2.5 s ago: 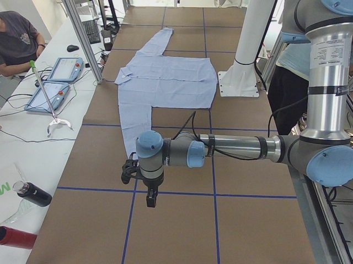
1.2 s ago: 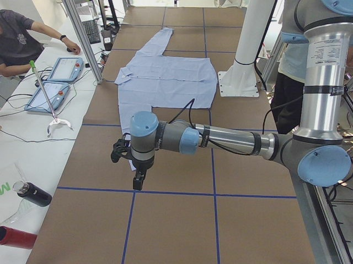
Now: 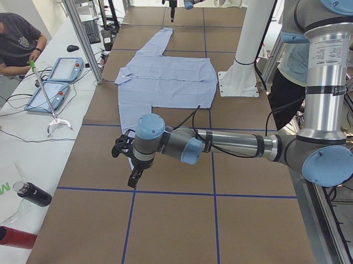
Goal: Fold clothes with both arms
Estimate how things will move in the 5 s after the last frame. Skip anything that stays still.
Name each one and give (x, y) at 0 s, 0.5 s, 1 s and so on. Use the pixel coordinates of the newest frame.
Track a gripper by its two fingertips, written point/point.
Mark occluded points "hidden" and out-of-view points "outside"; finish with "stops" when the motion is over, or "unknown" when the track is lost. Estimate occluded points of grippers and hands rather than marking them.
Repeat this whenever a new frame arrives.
robot's left gripper: (134, 185)/(143, 167) (133, 183)/(142, 165) (133, 183)/(142, 165) (132, 183)/(142, 165) (132, 182)/(141, 164) (131, 182)/(141, 164) (130, 180)/(140, 163) (129, 178)/(138, 162) (128, 178)/(138, 161) (130, 179)/(139, 161) (131, 181)/(140, 163)
robot's right gripper: (173, 23)/(173, 19) (170, 27)/(171, 23) (171, 29)/(172, 25) (172, 31)/(173, 28) (172, 31)/(173, 29) (172, 31)/(172, 29) (171, 30)/(171, 30) (166, 26)/(166, 26) (157, 24)/(157, 24) (152, 32)/(152, 32) (149, 46)/(149, 46)

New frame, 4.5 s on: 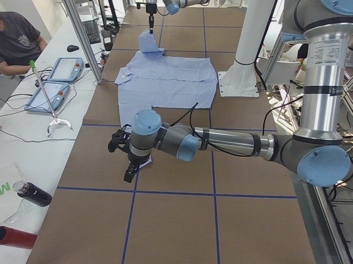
robot's left gripper: (130, 179)/(139, 162) (131, 181)/(140, 163) (131, 182)/(141, 164) (132, 183)/(141, 165) (130, 183)/(139, 165) (130, 182)/(138, 164) (138, 168)/(142, 152) (144, 164)/(143, 149) (143, 166)/(141, 153) (143, 167)/(141, 158) (142, 166)/(142, 162)
robot's right gripper: (152, 34)/(152, 33) (148, 47)/(148, 47) (147, 57)/(147, 57) (149, 74)/(149, 74) (150, 84)/(148, 81) (150, 83)/(148, 77) (147, 62)/(147, 56) (149, 39)/(150, 34) (152, 31)/(152, 25) stops

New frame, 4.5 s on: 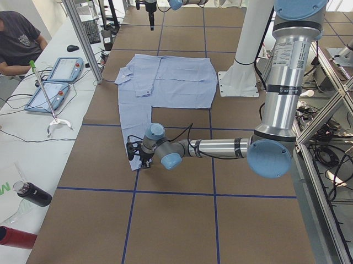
light blue shirt: (160, 91) (160, 91) (160, 91) (160, 91) (160, 91) (160, 91) (160, 91) (162, 89) (163, 86) (165, 84) (165, 83)
robot's left gripper: (143, 167)/(141, 159) (142, 166)/(141, 162) (142, 165)/(141, 162) (142, 165)/(141, 161) (142, 165)/(142, 161) (142, 162)/(142, 161) (140, 148)/(140, 148) (136, 107)/(136, 107) (140, 74)/(140, 74) (139, 54)/(139, 53) (148, 50)/(148, 50)
robot's right gripper: (153, 31)/(152, 24) (153, 31)/(152, 24) (153, 31)/(152, 24) (153, 31)/(152, 24) (153, 31)/(152, 24) (153, 31)/(152, 25) (154, 31)/(153, 25) (157, 29)/(157, 23) (161, 28)/(160, 22) (162, 24)/(161, 19) (162, 24)/(162, 18)

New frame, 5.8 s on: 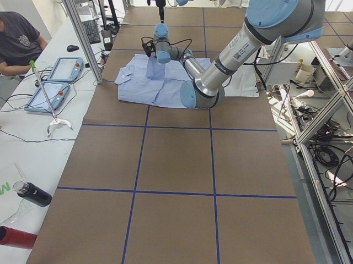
robot's left gripper: (159, 57)/(159, 56) (173, 53)/(171, 46) (175, 59)/(172, 48) (170, 68)/(169, 56) (173, 75)/(172, 63) (175, 75)/(173, 63) (175, 76)/(174, 64) (175, 76)/(173, 63) (175, 76)/(173, 63) (175, 76)/(173, 64) (177, 87)/(175, 76)
robot's right gripper: (163, 24)/(162, 19) (164, 25)/(163, 20) (166, 24)/(165, 19) (177, 32)/(177, 27) (192, 49)/(194, 44) (202, 58)/(203, 52) (207, 60)/(207, 55) (209, 61)/(209, 57) (210, 61)/(210, 59) (209, 60)/(209, 60) (208, 58)/(208, 58)

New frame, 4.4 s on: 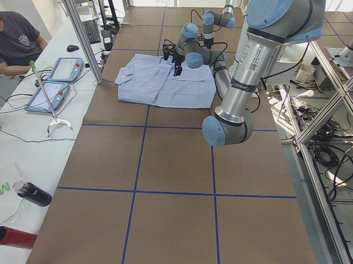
robot's left gripper: (175, 76)/(173, 64) (176, 84)/(174, 72) (192, 100)/(189, 89) (207, 103)/(203, 94) (209, 106)/(206, 98) (209, 110)/(205, 103) (208, 110)/(206, 105) (207, 107)/(207, 107) (207, 105)/(207, 105) (210, 102)/(209, 101) (214, 97)/(214, 96)
robot's right gripper: (209, 60)/(209, 60) (208, 59)/(208, 59) (208, 57)/(208, 57) (206, 57)/(206, 57) (205, 56)/(205, 56) (204, 55)/(204, 55) (204, 55)/(204, 55) (204, 55)/(204, 55) (203, 54)/(203, 54) (204, 52)/(204, 52) (206, 51)/(206, 51)

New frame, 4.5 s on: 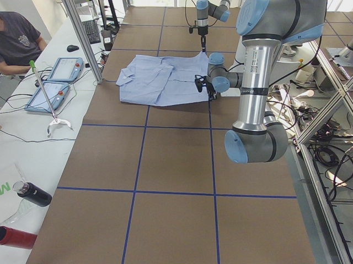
light blue shirt: (167, 79) (170, 80) (174, 81) (177, 82) (174, 84) (170, 85) (167, 86) (164, 86) (163, 86) stops
robot's left gripper: (210, 101)/(210, 101) (214, 96)/(214, 96) (221, 94)/(221, 94) (229, 90)/(229, 90) (228, 91)/(228, 90) (210, 94)/(209, 94) (193, 97)/(193, 97) (182, 94)/(182, 94) (172, 96)/(172, 96) (161, 97)/(161, 97) (155, 101)/(155, 101)
robot's right gripper: (204, 52)/(204, 52) (206, 51)/(206, 51) (209, 49)/(209, 49) (213, 46)/(213, 46) (211, 46)/(211, 46) (197, 48)/(197, 48) (184, 46)/(184, 46) (174, 43)/(174, 43) (166, 43)/(166, 43) (158, 46)/(158, 46) (152, 48)/(152, 48)

